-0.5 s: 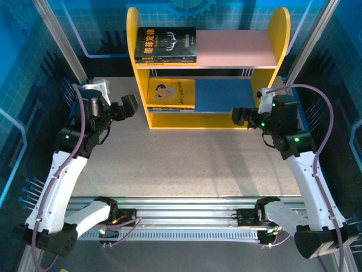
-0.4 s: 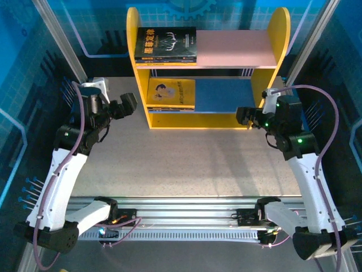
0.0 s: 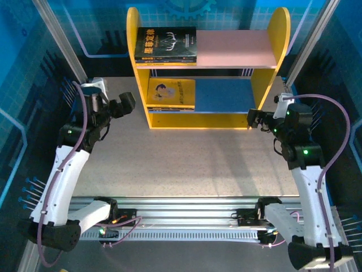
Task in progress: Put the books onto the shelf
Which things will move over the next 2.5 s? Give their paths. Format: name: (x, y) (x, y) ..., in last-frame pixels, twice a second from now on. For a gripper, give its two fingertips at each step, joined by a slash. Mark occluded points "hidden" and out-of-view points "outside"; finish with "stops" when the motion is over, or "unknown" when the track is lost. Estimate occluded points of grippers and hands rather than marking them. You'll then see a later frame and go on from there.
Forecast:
robot's left gripper: (107, 104)/(129, 97) (112, 116)/(133, 113) (103, 122)/(124, 118) (108, 131)/(127, 128) (121, 128)/(139, 128) (119, 127)/(138, 127)
robot's right gripper: (253, 111)/(276, 112) (250, 121)/(271, 122) (245, 128)/(265, 129) (243, 131)/(263, 131) (241, 132)/(260, 131) (239, 130)/(257, 129)

